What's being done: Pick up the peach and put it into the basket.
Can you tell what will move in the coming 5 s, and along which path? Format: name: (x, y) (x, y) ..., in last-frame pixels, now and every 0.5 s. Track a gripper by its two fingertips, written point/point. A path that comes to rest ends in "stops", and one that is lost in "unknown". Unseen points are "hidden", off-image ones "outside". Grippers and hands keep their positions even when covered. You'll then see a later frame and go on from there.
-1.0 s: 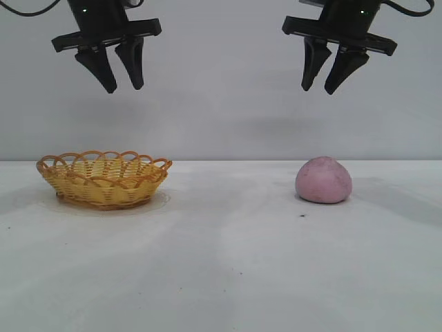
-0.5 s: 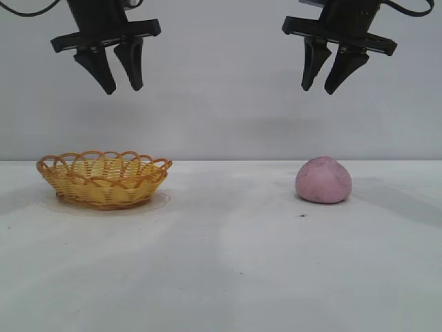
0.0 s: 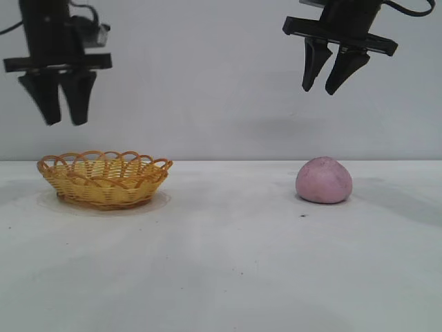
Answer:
yellow wicker basket: (104, 181) (118, 178) (160, 141) (196, 179) (191, 194) stops
pink peach: (323, 181) (323, 181) (323, 181) (323, 181) (323, 181) (323, 181) (323, 181) (323, 181) (323, 181) (323, 181) (313, 186)
left gripper: (54, 124)/(80, 124) (70, 152)/(84, 152) (103, 137)/(110, 131) (122, 185)/(135, 173) (107, 193)/(137, 174) (45, 158)/(82, 137) outside outside outside outside outside
right gripper: (306, 91)/(329, 94) (306, 93)/(330, 96) (311, 96)/(335, 99) (313, 98)/(336, 100) (312, 98)/(336, 102) (312, 98)/(336, 102) (311, 99)/(336, 102) (314, 111)/(338, 114) (312, 115)/(337, 118) (319, 131)/(345, 135) (304, 175)/(320, 176)

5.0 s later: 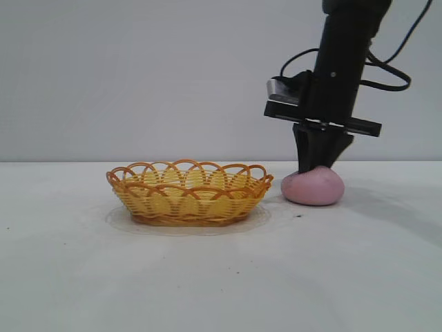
pink peach: (313, 186) (214, 88) (184, 176) (186, 182) stops
right gripper: (304, 175)/(320, 176) (212, 69)/(227, 68) (176, 161)/(189, 161) (216, 121)/(254, 124) outside outside outside outside outside outside outside

